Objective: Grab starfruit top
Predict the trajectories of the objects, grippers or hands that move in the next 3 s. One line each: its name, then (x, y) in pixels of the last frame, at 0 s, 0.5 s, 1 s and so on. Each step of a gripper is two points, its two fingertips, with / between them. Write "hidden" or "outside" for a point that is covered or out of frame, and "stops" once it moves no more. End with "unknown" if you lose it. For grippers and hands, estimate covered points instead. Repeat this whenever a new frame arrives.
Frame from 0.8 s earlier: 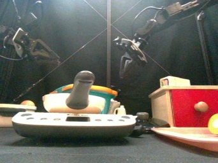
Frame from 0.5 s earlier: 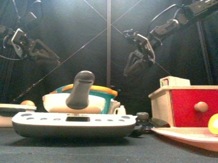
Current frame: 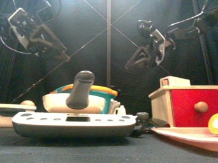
left gripper: (67, 61)/(70, 59) (70, 76)/(73, 73) (71, 87)/(77, 84) (70, 95)/(80, 91) (70, 99)/(81, 94) (72, 95)/(81, 92) (74, 92)/(82, 89)
right gripper: (127, 69)/(125, 67) (128, 70)/(126, 68) (128, 72)/(125, 70) (127, 75)/(124, 73) (126, 76)/(124, 73) stops

